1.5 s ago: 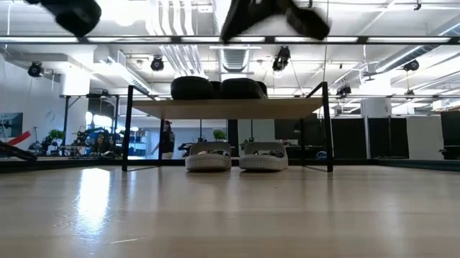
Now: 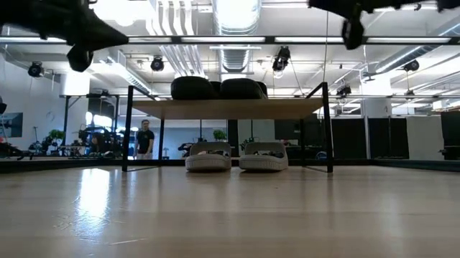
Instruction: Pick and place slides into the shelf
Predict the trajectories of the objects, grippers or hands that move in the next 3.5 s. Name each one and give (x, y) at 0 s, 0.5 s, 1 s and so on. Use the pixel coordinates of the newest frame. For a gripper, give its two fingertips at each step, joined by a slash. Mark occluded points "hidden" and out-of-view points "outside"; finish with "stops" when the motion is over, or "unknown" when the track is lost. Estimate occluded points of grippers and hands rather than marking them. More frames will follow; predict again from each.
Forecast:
robot's left gripper: (128, 43)/(128, 43) (103, 66)/(103, 66) (115, 72)/(115, 72) (121, 85)/(121, 85) (123, 91)/(123, 91) stops
robot's right gripper: (303, 1)/(303, 1) (356, 22)/(356, 22) (363, 34)/(363, 34) (361, 38)/(361, 38) (358, 62)/(358, 62) stops

